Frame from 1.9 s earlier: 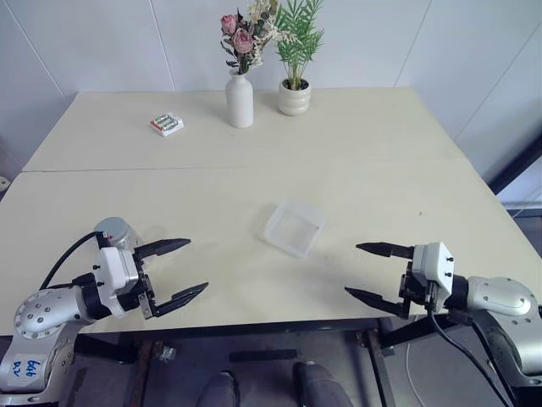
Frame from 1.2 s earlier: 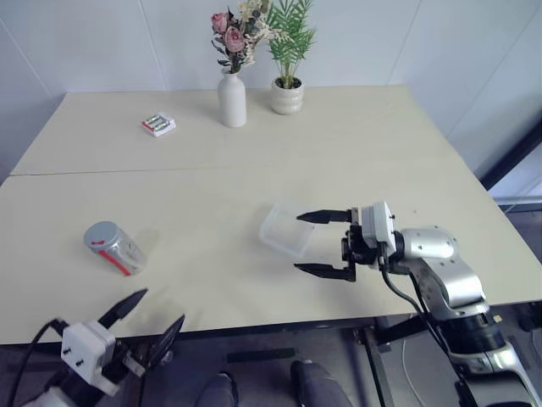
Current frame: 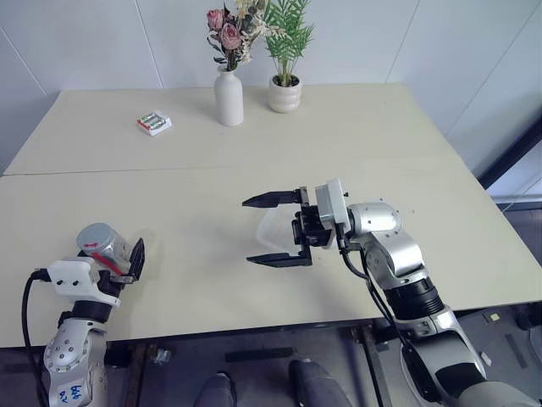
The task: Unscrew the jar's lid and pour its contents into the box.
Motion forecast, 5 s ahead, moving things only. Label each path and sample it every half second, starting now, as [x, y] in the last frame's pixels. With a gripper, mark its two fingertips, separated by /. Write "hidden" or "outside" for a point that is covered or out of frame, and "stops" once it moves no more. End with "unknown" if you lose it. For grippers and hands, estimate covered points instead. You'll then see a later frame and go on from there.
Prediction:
silver jar with red stripe: [108, 251] [117, 250] [190, 228] [226, 222] [234, 222] [238, 223] [240, 226] [250, 248] [240, 250] [230, 241] [234, 242]
grey lid with red arrow: [95, 237] [105, 237] [181, 215] [220, 204] [230, 203] [234, 203] [236, 205] [247, 227] [238, 230] [227, 220] [231, 220]
left gripper: [88, 244]/[141, 238] [100, 243]/[142, 240] [186, 220]/[215, 231] [228, 212]/[248, 230] [236, 213]/[255, 232] [240, 214]/[258, 233] [245, 215]/[263, 234] [262, 238]/[270, 264] [255, 242]/[259, 266] [246, 229]/[253, 254] [250, 230]/[257, 255]
right gripper: [242, 203]/[246, 259] [244, 206]/[246, 259] [245, 178]/[237, 227] [242, 176]/[226, 218] [237, 180]/[219, 217] [230, 186]/[216, 213] [230, 187]/[220, 217] [233, 213]/[239, 246] [232, 213]/[248, 261] [234, 201]/[244, 249] [217, 194]/[219, 242]

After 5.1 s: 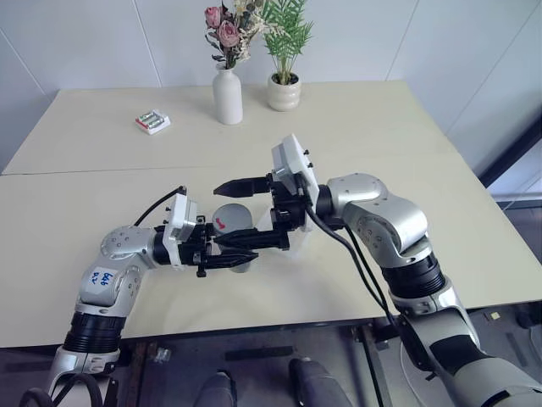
silver jar with red stripe: [235, 242] [236, 241] [233, 239] [234, 236] [237, 234] [244, 237] stops
grey lid with red arrow: [232, 220] [233, 220] [231, 217] [231, 216] [234, 216] [241, 219] stops
left gripper: [251, 230]/[258, 255] [251, 229]/[260, 254] [249, 226]/[257, 251] [248, 224]/[256, 249] [250, 222]/[258, 248] [257, 226]/[264, 251] [257, 226]/[265, 251] [257, 226]/[264, 251] [257, 225]/[264, 250] [257, 223]/[265, 249] [260, 224]/[268, 249]
right gripper: [213, 192]/[213, 240] [215, 197]/[212, 241] [224, 192]/[220, 234] [243, 187]/[240, 228] [262, 183]/[260, 223] [229, 196]/[225, 240] [228, 190]/[222, 233] [251, 182]/[244, 223] [260, 176]/[254, 216] [244, 179]/[240, 223] [228, 190]/[221, 234]

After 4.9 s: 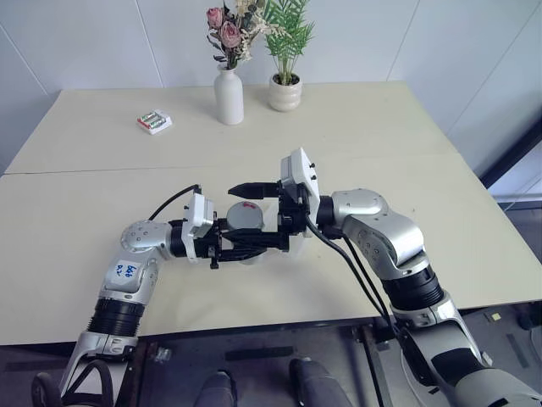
grey lid with red arrow: [245, 218] [246, 217] [246, 217] [245, 217] [243, 216] [244, 217] [245, 217] [245, 217] [245, 217] [245, 217] [243, 167]
right gripper: [228, 192]/[221, 235] [230, 189]/[223, 231] [239, 190]/[233, 232] [249, 189]/[243, 230] [265, 183]/[258, 221] [269, 185]/[264, 223] [251, 195]/[248, 234] [242, 199]/[239, 236] [236, 202]/[233, 235] [232, 203]/[229, 233] [231, 154]/[224, 181]

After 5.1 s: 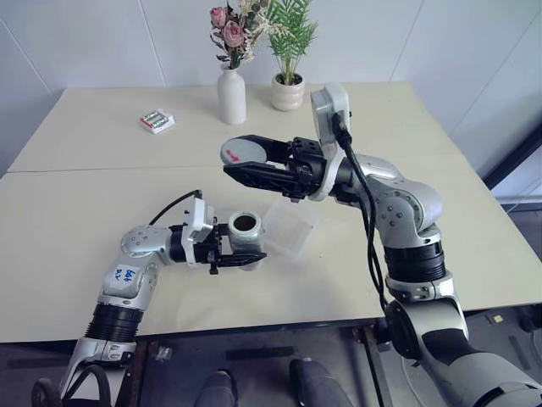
silver jar with red stripe: [246, 240] [246, 238] [245, 234] [244, 221] [243, 202] [251, 177] [274, 157] [308, 148] [334, 148] [292, 150] [208, 117]
grey lid with red arrow: [243, 154] [340, 141] [391, 201] hidden hidden hidden [401, 220] [405, 221] [408, 222] [405, 220] hidden
small brown pellet: hidden hidden hidden hidden hidden hidden hidden hidden [285, 231] [284, 226] [277, 223]
left gripper: [259, 229]/[267, 255] [259, 228]/[267, 254] [258, 224]/[265, 249] [256, 212]/[264, 236] [254, 192]/[263, 216] [257, 173]/[266, 192] [278, 149]/[289, 141] [316, 145]/[326, 138] [346, 150]/[357, 149] [296, 144]/[307, 134] [203, 111]/[231, 119]
right gripper: [230, 142]/[223, 168] [330, 131]/[320, 150] [385, 193]/[372, 202] [392, 197]/[377, 212] [390, 181]/[373, 210] [334, 228]/[329, 266] [340, 225]/[329, 259] [335, 217]/[320, 248] [330, 210]/[313, 237] [329, 208]/[312, 236] [322, 192]/[308, 225]

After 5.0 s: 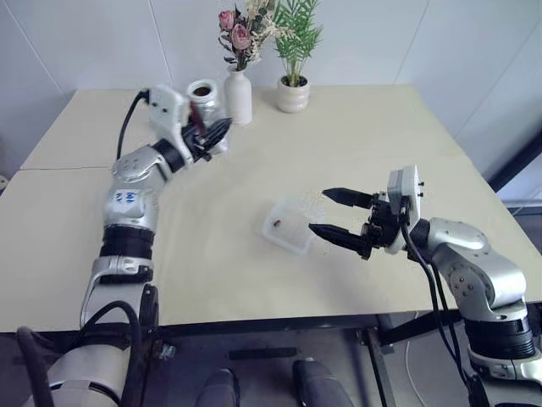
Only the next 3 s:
silver jar with red stripe: [208, 117] [136, 180] [108, 190] [116, 194] [112, 195] [115, 195] [110, 198]
left gripper: [203, 111]/[231, 119] [124, 175]/[155, 176] [93, 185]/[126, 183] [92, 188]/[136, 187] [72, 203]/[113, 204] [121, 218]/[150, 253] [177, 216]/[192, 259]
right gripper: [322, 192]/[308, 225] [302, 184]/[294, 225] [299, 188]/[291, 230] [299, 191]/[293, 233] [300, 194]/[294, 237] [316, 203]/[314, 249] [338, 209]/[334, 253]

